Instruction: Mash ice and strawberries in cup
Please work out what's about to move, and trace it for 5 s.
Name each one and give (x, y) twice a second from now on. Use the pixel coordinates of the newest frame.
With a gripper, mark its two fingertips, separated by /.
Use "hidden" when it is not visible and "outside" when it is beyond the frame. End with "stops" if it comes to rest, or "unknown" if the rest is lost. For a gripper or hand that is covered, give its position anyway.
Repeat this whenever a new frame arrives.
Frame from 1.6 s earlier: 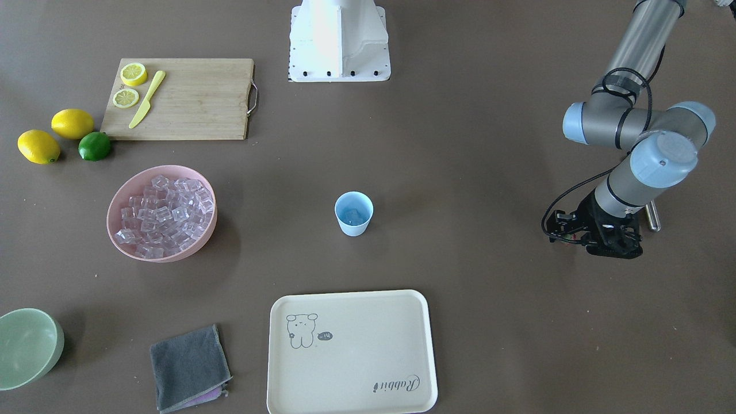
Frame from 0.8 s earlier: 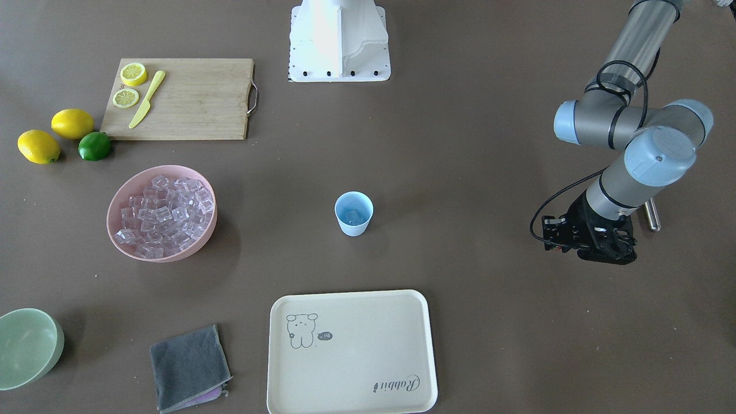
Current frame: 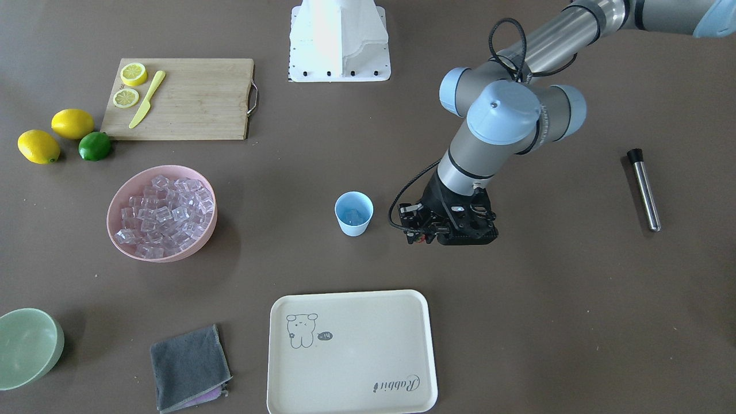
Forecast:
red strawberry: (422, 237) (380, 216) (353, 205) (353, 210) stops
steel muddler with black tip: (644, 190) (644, 190) (644, 190) (644, 190) (644, 190) (644, 190) (644, 190) (644, 190) (645, 190) (642, 195) (636, 205)
robot's left gripper: (428, 240)/(413, 240) (354, 206)/(338, 207) (362, 205)/(347, 205) (370, 202)/(342, 203) (459, 211)/(417, 212) (613, 224)/(571, 225) (667, 228)/(628, 227) (674, 221)/(638, 220) (667, 215)/(638, 213) (654, 214)/(643, 213) (643, 222)/(631, 220)

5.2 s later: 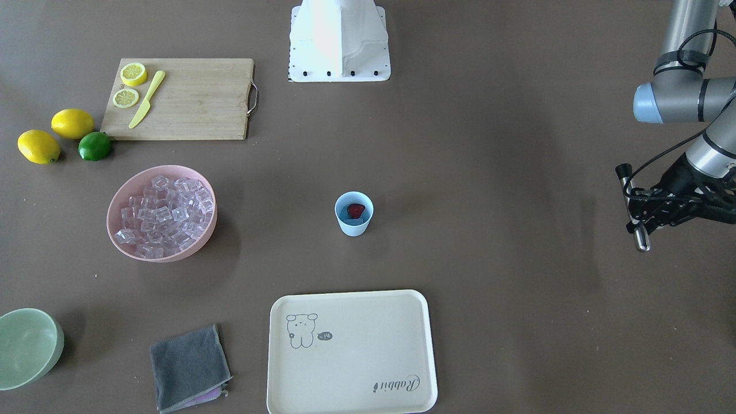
steel muddler with black tip: (634, 208) (577, 219) (519, 229) (467, 226) (415, 220) (364, 214) (353, 214) stops
robot's left gripper: (641, 234)/(629, 231) (654, 263)/(639, 261) (556, 255)/(540, 251) (394, 193)/(377, 189) (380, 194)/(361, 191) (367, 220)/(349, 218) (358, 224)/(342, 222) (360, 226)/(344, 224) (365, 232)/(350, 230) (362, 218)/(345, 215) (360, 225)/(344, 223)

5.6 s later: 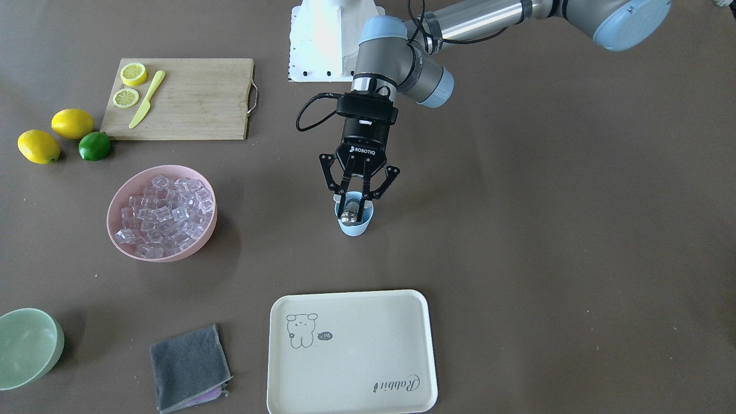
steel muddler with black tip: (351, 214) (382, 236) (442, 235) (518, 221) (574, 198) (628, 183) (655, 175) (661, 174) stops
robot's left gripper: (356, 223)/(341, 219) (375, 246)/(357, 241) (472, 275)/(454, 270) (524, 249)/(511, 245) (579, 223)/(567, 220) (642, 211)/(630, 208) (664, 193)/(652, 192) (673, 196)/(647, 193) (667, 214)/(630, 209) (704, 225)/(664, 219) outside/(720, 202)

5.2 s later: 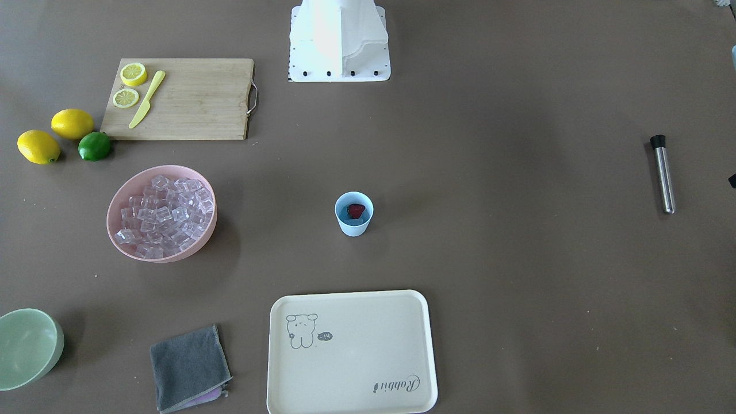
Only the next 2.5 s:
robot's left gripper: outside/(732, 187) outside outside outside outside outside

